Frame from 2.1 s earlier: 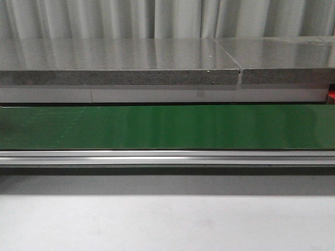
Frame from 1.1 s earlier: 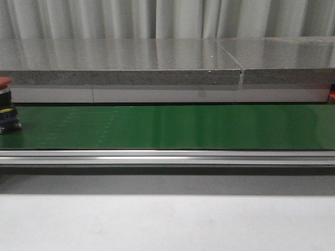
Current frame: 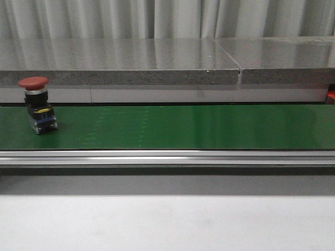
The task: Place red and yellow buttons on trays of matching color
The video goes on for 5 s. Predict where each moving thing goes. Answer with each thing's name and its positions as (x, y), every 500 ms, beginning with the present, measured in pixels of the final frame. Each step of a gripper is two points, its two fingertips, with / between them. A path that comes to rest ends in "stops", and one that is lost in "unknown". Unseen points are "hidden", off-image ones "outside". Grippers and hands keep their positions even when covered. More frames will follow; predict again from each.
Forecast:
red push button: (39, 105) (57, 105) (75, 105) (93, 105) (110, 105) (130, 105) (149, 105) (167, 105) (186, 104) (205, 104) (223, 104)
yellow push button: hidden hidden hidden hidden hidden hidden hidden hidden (6, 112) (16, 105) (33, 105)

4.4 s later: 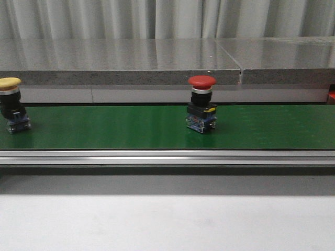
red push button: (202, 104) (220, 104) (239, 104) (258, 101) (278, 91) (298, 80) hidden hidden hidden hidden hidden
yellow push button: (13, 105) (30, 105) (47, 105) (64, 105) (83, 105) (102, 105) (121, 105) (139, 104) (157, 104) (175, 104) (193, 104)
robot's right gripper: outside outside outside (317, 78)/outside (266, 89)/(296, 88) (283, 68)/(300, 69) outside outside outside outside outside

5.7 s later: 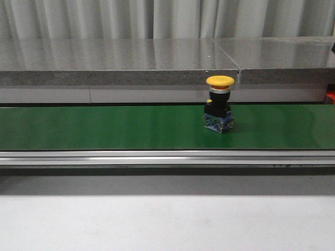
yellow push button: (219, 104) (240, 104) (258, 103) (288, 89) hidden hidden hidden hidden hidden hidden hidden
robot's right gripper: outside (281, 78)/(308, 76) (248, 95)/(270, 91) (270, 77)/(285, 76) outside outside outside outside outside outside outside

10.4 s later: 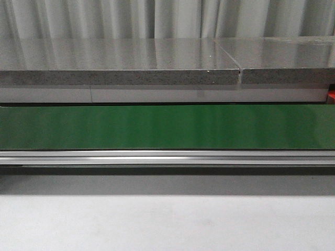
red push button: hidden hidden hidden hidden hidden (2, 114) (6, 110) (17, 105) (35, 105) (55, 105) (75, 105)

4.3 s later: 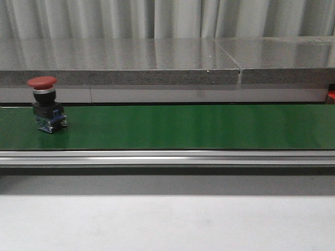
red push button: (47, 105) (68, 105) (87, 105) (105, 104) (124, 104) (143, 104) (162, 104) (181, 104) (200, 104) (219, 104) (234, 104)
yellow push button: hidden hidden hidden hidden hidden hidden hidden (2, 113) (10, 104) (26, 104) (40, 104)

